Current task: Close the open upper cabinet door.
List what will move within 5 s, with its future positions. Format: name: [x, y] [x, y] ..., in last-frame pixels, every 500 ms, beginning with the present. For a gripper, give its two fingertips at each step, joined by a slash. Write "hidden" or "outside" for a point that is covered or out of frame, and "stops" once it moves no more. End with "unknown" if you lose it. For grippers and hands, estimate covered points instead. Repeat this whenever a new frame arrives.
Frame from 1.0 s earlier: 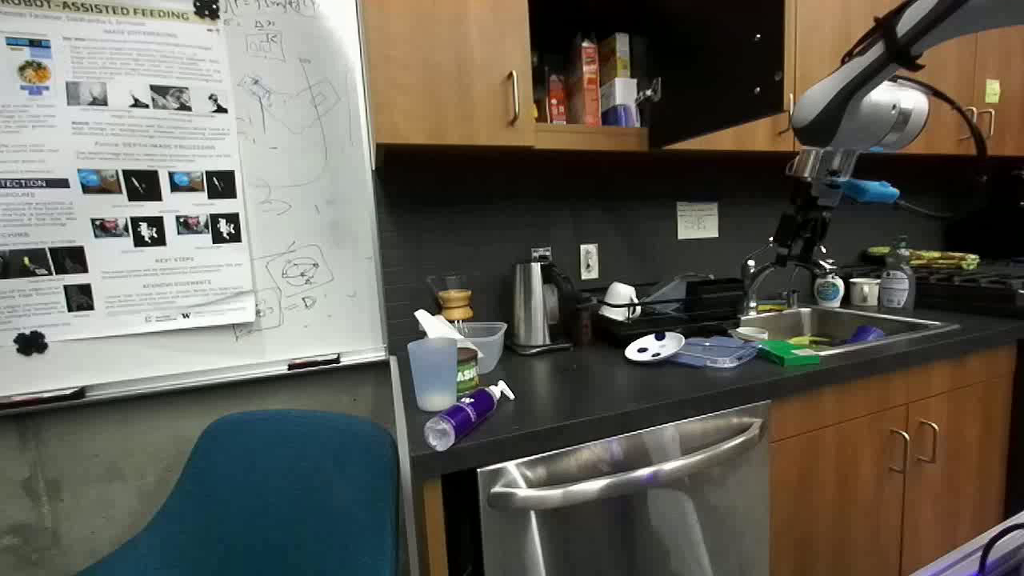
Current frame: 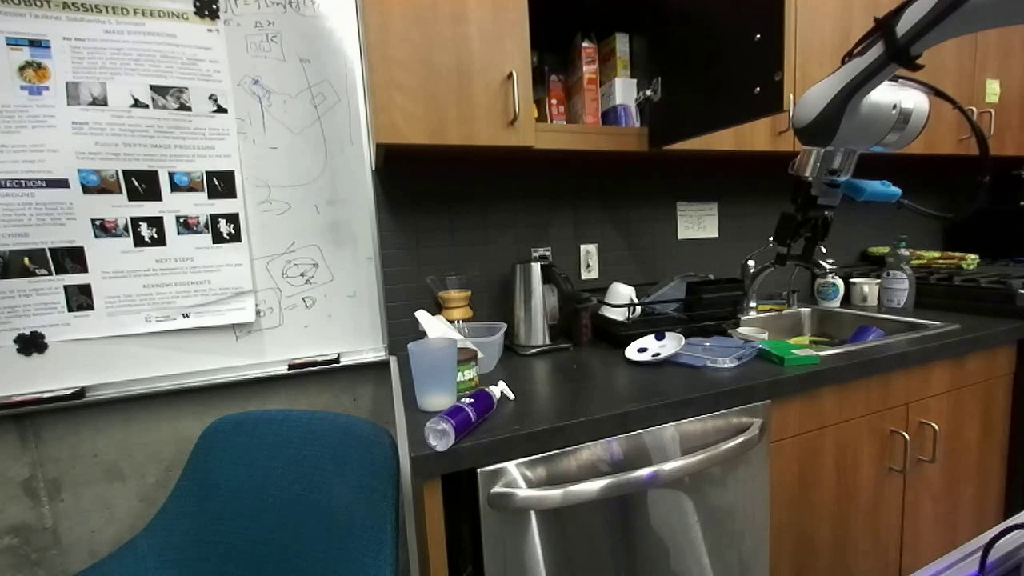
wooden cabinet door with metal handle: [722, 64] [722, 64] [722, 64] [722, 64] [722, 64] [722, 64] [722, 64] [716, 63] [693, 62] [667, 63] [656, 64]
gripper: [803, 264]/[780, 267] [824, 255]/[787, 255] [837, 229]/[795, 225] [839, 191]/[797, 186] [843, 156]/[822, 153] [848, 137]/[847, 137] [846, 118]/[846, 118] [793, 103]/[792, 103] [728, 109]/[728, 109] [673, 136]/[673, 136] [663, 149]/[663, 149]

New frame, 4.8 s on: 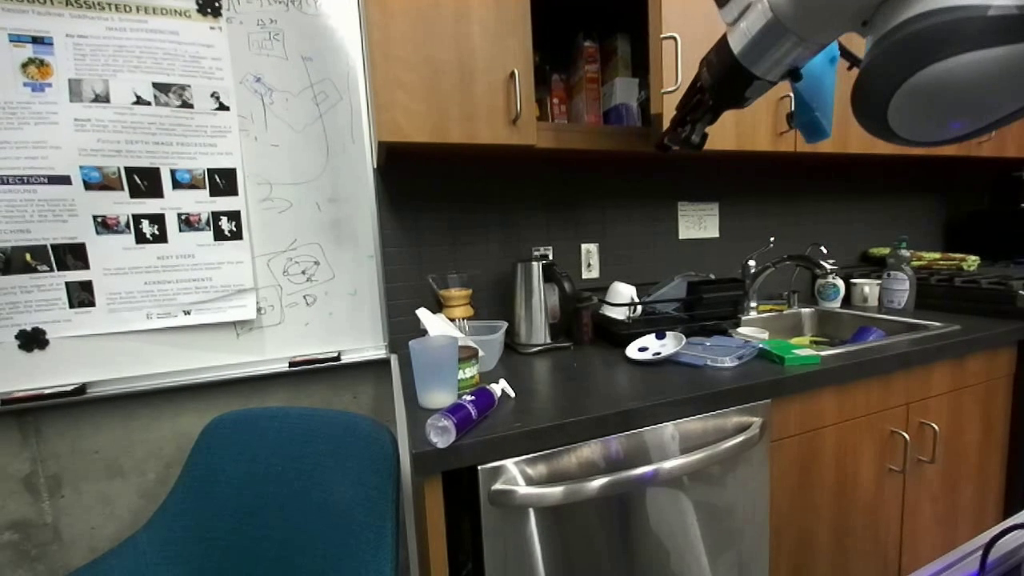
wooden cabinet door with metal handle: [658, 64] [653, 65] [651, 66] [651, 66] [651, 66] [651, 66] [651, 66] [642, 66] [611, 70] [597, 72] [597, 72]
gripper: [657, 150]/[657, 151] [696, 134]/[696, 135] [723, 94]/[722, 95] [680, 94]/[680, 94] [618, 136]/[618, 136] [661, 135]/[661, 135] [701, 129]/[700, 129] [646, 120]/[646, 121] [586, 153]/[586, 154] [653, 170]/[653, 170] [733, 217]/[733, 217]

